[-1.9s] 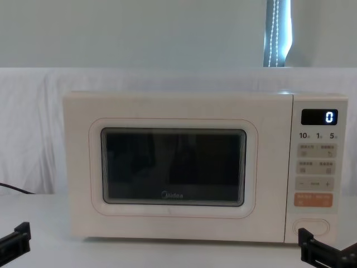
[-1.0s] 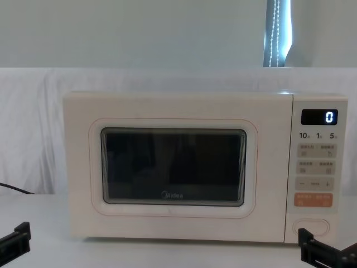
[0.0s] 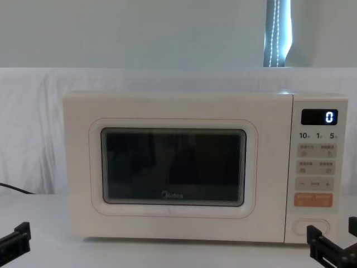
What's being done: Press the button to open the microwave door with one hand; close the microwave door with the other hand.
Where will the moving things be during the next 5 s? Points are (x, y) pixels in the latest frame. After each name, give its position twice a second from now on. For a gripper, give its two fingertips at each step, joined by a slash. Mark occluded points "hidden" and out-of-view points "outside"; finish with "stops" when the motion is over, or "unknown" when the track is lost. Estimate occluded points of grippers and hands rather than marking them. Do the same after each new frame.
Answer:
right gripper: (311, 228)/(352, 220) (332, 227)/(339, 225) (334, 226)/(341, 224) (331, 222)/(338, 220) (321, 221)/(327, 219) (311, 225)/(316, 224) (312, 223)/(318, 222) (314, 223)/(320, 222) (313, 224)/(319, 222) (312, 224)/(317, 223) (310, 224)/(316, 223)

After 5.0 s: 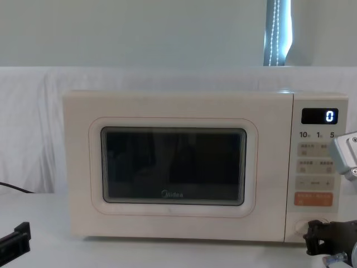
cream microwave door with window: (177, 167) (177, 167) (177, 167) (177, 167) (177, 167) (172, 178) (129, 183) (106, 184) (96, 184) stops
right gripper: (310, 224)/(316, 223) (310, 224)/(315, 223) (309, 223)/(314, 222) (307, 223)/(313, 221) (306, 222)/(312, 221) (305, 222)/(311, 221) (309, 222)/(314, 221) (312, 222)/(317, 220) (320, 223)/(325, 222) (346, 207)/(352, 205) (347, 204)/(356, 199)

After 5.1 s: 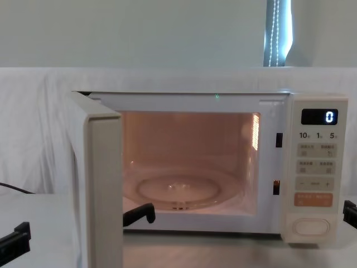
cream microwave door with window: (96, 184) (96, 184) (96, 184) (96, 184) (96, 184) (96, 184) (96, 184) (96, 184) (96, 184) (96, 184) (122, 184)
left gripper: (0, 227)/(26, 226) (0, 227)/(26, 226) (0, 227)/(26, 226) (0, 226)/(21, 225) (0, 226)/(15, 225) (0, 227)/(0, 226) outside (10, 195)/(16, 195) (30, 172)/(36, 172) (51, 148)/(56, 149) (84, 135)/(89, 136)
right gripper: (346, 204)/(356, 198) (343, 211)/(356, 204) (354, 221)/(356, 213) stops

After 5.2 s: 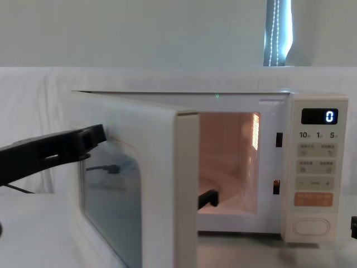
cream microwave door with window: (135, 184) (153, 183) (169, 181) (179, 178) (183, 175) (183, 172) (182, 170) (181, 169) (180, 168) stops
left gripper: (99, 131)/(103, 132) (122, 130)/(126, 131) (137, 122)/(142, 123) (148, 118)/(152, 119) (156, 117)/(160, 118) (168, 120)/(172, 121) (172, 118)/(177, 119) (177, 116)/(182, 117) stops

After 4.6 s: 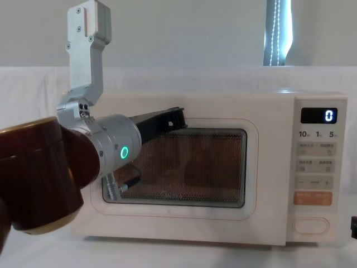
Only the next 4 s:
left gripper: (177, 114)/(182, 115) (175, 115)/(181, 116) (173, 116)/(179, 117) (173, 110)/(179, 111) (165, 109)/(174, 110) (126, 127)/(149, 129) (74, 155)/(118, 157) (39, 214)/(91, 213) (28, 228)/(81, 225)

